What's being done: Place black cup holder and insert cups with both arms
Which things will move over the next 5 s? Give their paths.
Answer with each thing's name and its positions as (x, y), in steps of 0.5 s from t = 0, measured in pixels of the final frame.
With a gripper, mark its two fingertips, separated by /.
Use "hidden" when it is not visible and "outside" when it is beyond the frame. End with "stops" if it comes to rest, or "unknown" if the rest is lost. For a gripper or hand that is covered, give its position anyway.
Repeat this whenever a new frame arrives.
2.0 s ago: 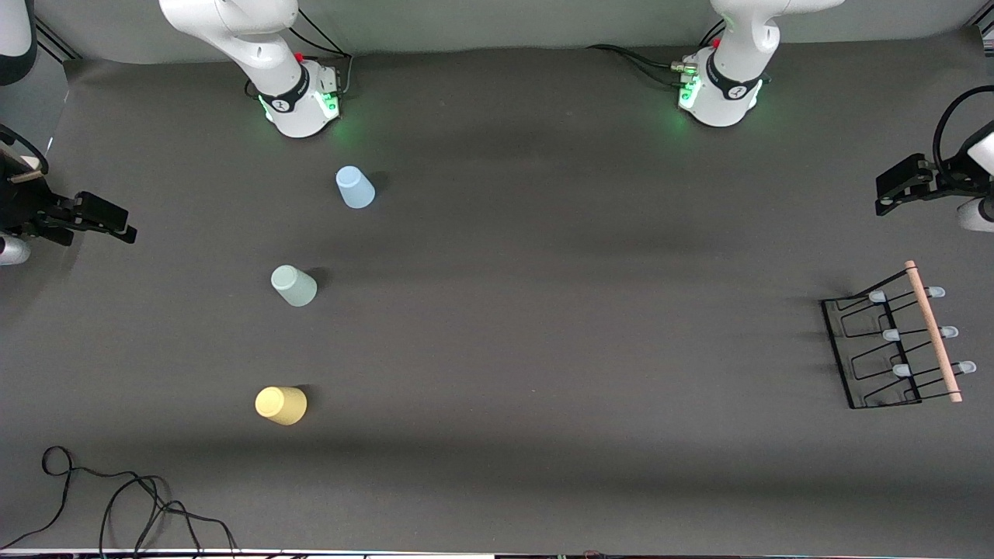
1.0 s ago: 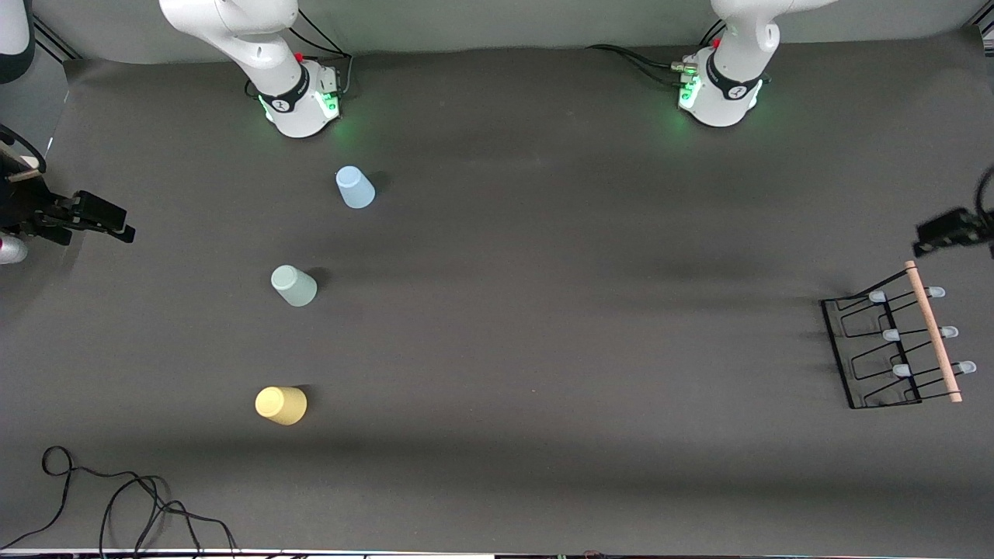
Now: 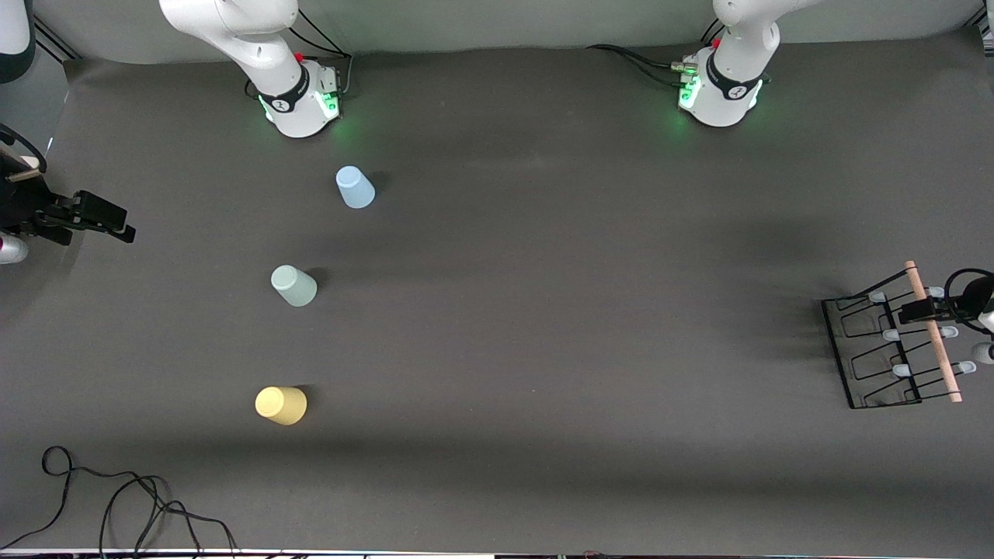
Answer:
black wire cup holder with wooden handle: (896, 339) (901, 343) (868, 352) (762, 349) (625, 323) (512, 301) (502, 293) (492, 284) (485, 278) stops
robot's left gripper: (903, 318)/(955, 317) (906, 330)/(921, 330) (921, 341)/(931, 341) (777, 349)/(786, 348) (624, 320)/(633, 319) (495, 258)/(503, 258) (473, 249)/(481, 249) (472, 261)/(498, 261) (514, 276)/(568, 273) (705, 270)/(769, 267) (851, 227)/(918, 224)
robot's right gripper: (73, 240)/(131, 237) (73, 240)/(131, 237) (73, 240)/(131, 237) (72, 240)/(130, 237) (71, 240)/(129, 237) (71, 240)/(129, 238) (72, 240)/(130, 238) (73, 241)/(131, 239) (102, 239)/(156, 236) (188, 220)/(237, 216) (223, 263)/(268, 259)

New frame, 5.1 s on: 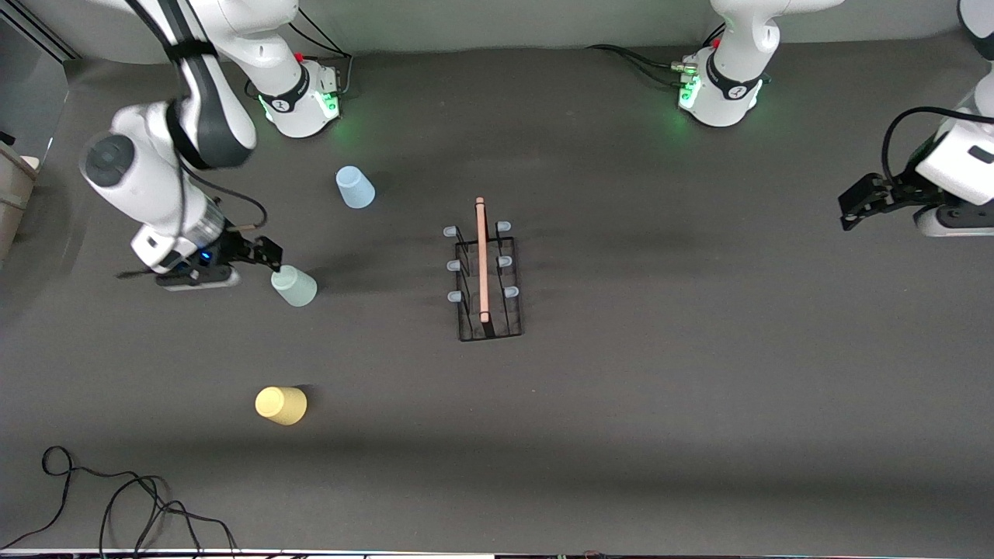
pale green cup: (294, 286) (294, 286) (285, 286) (266, 284) (281, 243) (404, 206) (444, 218) (448, 234) (452, 244) stops
robot's left gripper: (848, 225)/(915, 222) (828, 229)/(892, 232) (849, 213)/(915, 215) (853, 214)/(919, 219) (843, 221)/(906, 225) (846, 219)/(910, 222) (843, 218)/(907, 221) stops
robot's right gripper: (232, 271)/(276, 268) (263, 281)/(302, 277) (274, 282)/(302, 279) (244, 277)/(274, 275) (260, 226)/(290, 238) (405, 177)/(426, 200) (432, 197)/(450, 222) (440, 215)/(455, 238) (441, 222)/(459, 249) (398, 200)/(428, 238) (244, 261)/(292, 282)

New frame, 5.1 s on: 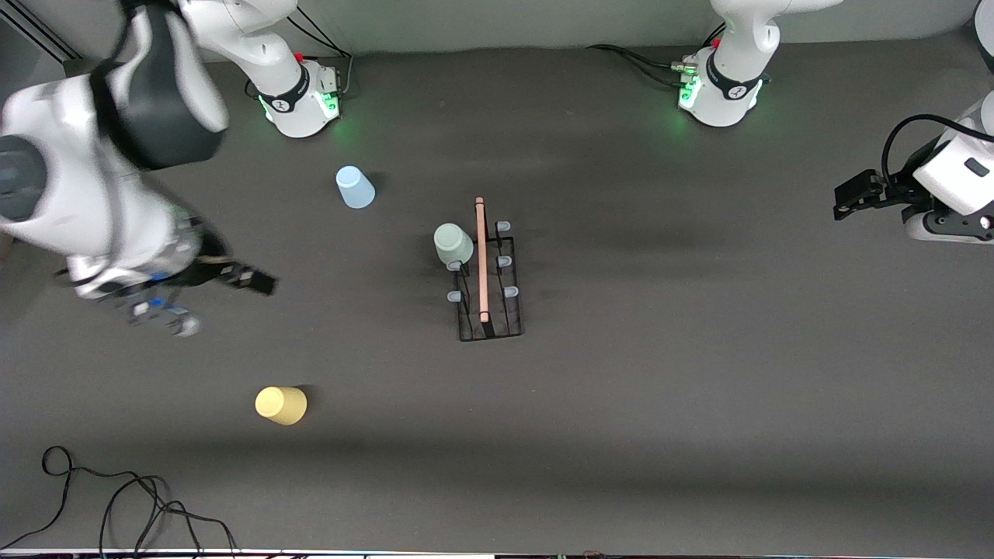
yellow cup: (281, 405) (281, 405) (281, 405) (281, 405) (277, 404) (247, 382) (232, 333) (343, 289) (431, 268) (444, 288) (449, 295)
robot's right gripper: (216, 275)/(266, 291) (164, 349)/(220, 350) (219, 401)/(267, 399) (246, 412)/(289, 409) (260, 404)/(292, 403) (221, 388)/(255, 387) (202, 323)/(235, 333) (324, 275)/(349, 301) (419, 249)/(437, 280) (431, 271)/(447, 300) (440, 284)/(455, 312)

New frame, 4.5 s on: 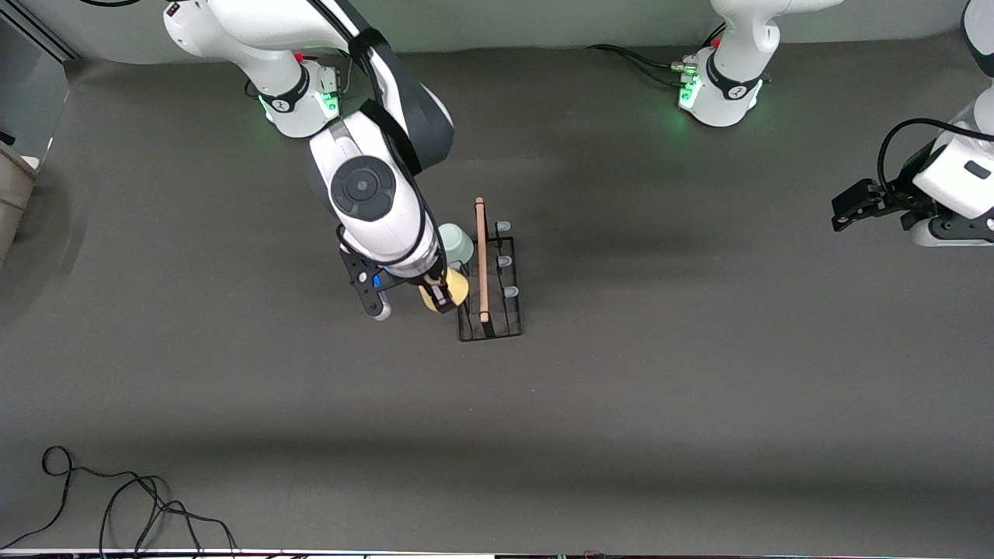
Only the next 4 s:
yellow cup: (444, 289) (449, 295) (454, 301) stops
robot's right gripper: (431, 272)/(447, 301) (441, 284)/(455, 312) (442, 293)/(456, 321) (435, 281)/(455, 321) (383, 218)/(415, 260) (264, 203)/(311, 233) (123, 218)/(177, 230) (70, 237)/(127, 237) (67, 239)/(127, 237)

